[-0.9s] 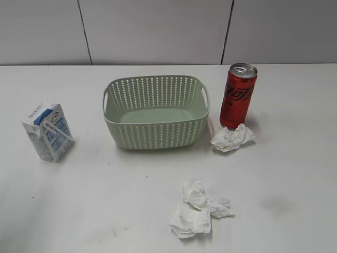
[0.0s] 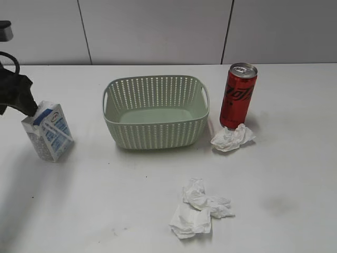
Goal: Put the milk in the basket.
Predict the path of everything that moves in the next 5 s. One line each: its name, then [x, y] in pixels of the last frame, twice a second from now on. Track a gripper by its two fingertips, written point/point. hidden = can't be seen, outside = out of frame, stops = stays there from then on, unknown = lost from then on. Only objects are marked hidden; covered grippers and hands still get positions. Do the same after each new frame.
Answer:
blue and white milk carton: [48, 132] [52, 131] [54, 131] [54, 131] [54, 131] [54, 131] [54, 131] [54, 131] [54, 131] [53, 131] [53, 125]
robot's left gripper: [5, 111]/[30, 114] [37, 120]/[39, 120] [19, 70]/[19, 70] outside outside outside outside outside outside [2, 95]/[31, 99] [35, 131]/[60, 138]

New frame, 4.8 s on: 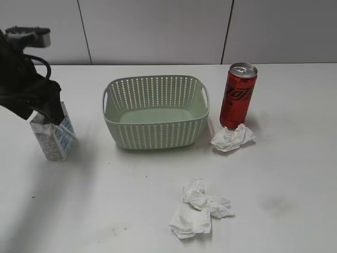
blue and white milk carton: [53, 131] [53, 116] [53, 102] [107, 49] [157, 71] [155, 89] [154, 106] stops
robot's left gripper: [31, 114]/[57, 120] [41, 132]/[64, 138] [40, 109]/[54, 113] outside [149, 75]/[160, 81] [142, 100]/[162, 112] [117, 45]/[143, 58] [26, 21]/[55, 27] outside outside outside

